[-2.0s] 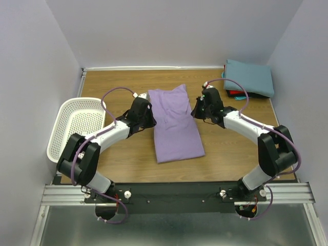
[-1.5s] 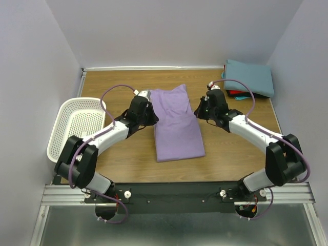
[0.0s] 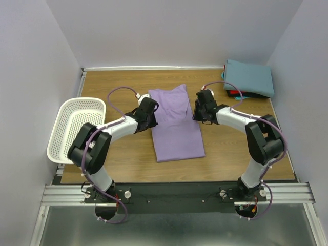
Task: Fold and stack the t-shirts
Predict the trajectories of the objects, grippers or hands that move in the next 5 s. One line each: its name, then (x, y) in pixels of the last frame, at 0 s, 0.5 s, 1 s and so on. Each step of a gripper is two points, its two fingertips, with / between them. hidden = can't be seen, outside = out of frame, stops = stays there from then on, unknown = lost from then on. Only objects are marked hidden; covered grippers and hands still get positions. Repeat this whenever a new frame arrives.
robot's left gripper: (154, 122)/(154, 122) (157, 122)/(157, 122) (153, 116)/(154, 116) (156, 151)/(159, 150) (156, 162)/(160, 161) (158, 160)/(162, 160) (157, 160)/(166, 158) (154, 159)/(161, 156) (154, 158)/(160, 156) (159, 159)/(161, 158) (159, 159)/(160, 158)
robot's right gripper: (193, 117)/(196, 118) (193, 120)/(195, 120) (195, 112)/(203, 114) (198, 146)/(205, 148) (199, 155)/(205, 158) stops

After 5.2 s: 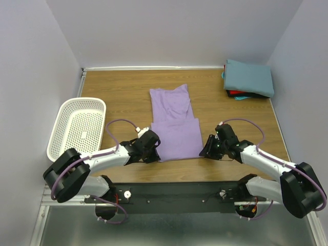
purple t-shirt: (175, 125) (175, 126) (175, 131) (176, 131) (177, 129) (174, 120) (171, 113) (171, 112) (171, 113) (172, 113) (174, 111)
robot's left gripper: (159, 159)/(159, 159) (158, 159)/(158, 159) (156, 164)/(156, 164) (155, 155)/(155, 155) (154, 145)/(154, 145) (147, 116)/(147, 116) (155, 85)/(156, 85) (146, 93)/(146, 93) (155, 119)/(155, 119) stops
robot's right gripper: (200, 154)/(205, 156) (201, 154)/(201, 154) (202, 160)/(202, 160) (204, 148)/(204, 148) (206, 140)/(206, 140) (198, 115)/(198, 115) (197, 95)/(206, 100) (189, 102)/(200, 105) (188, 113)/(198, 116) (186, 113)/(197, 115) (182, 112)/(186, 113)

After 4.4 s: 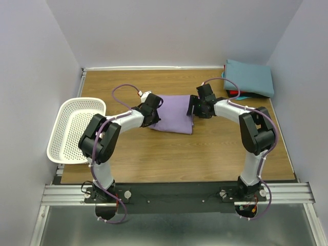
purple t-shirt: (172, 114) (174, 112) (176, 110) (184, 102) (207, 85) (222, 70) (228, 65) (237, 66) (244, 72) (246, 75) (246, 75)
robot's left gripper: (155, 120)/(155, 120) (156, 120)/(156, 120) (157, 108)/(157, 108) (145, 98)/(145, 98) (140, 111)/(140, 111) (139, 118)/(139, 118) (140, 118)/(140, 118) (141, 119)/(141, 119) (141, 121)/(141, 121) (141, 121)/(141, 121) (141, 113)/(141, 113)
robot's right gripper: (187, 114)/(199, 116) (182, 112)/(189, 113) (186, 110)/(186, 110) (197, 92)/(197, 92) (216, 68)/(216, 68) (229, 56)/(229, 56) (235, 47)/(235, 47) (252, 54)/(252, 54) (257, 66)/(259, 66) (252, 58)/(269, 59) (204, 78)/(220, 80)

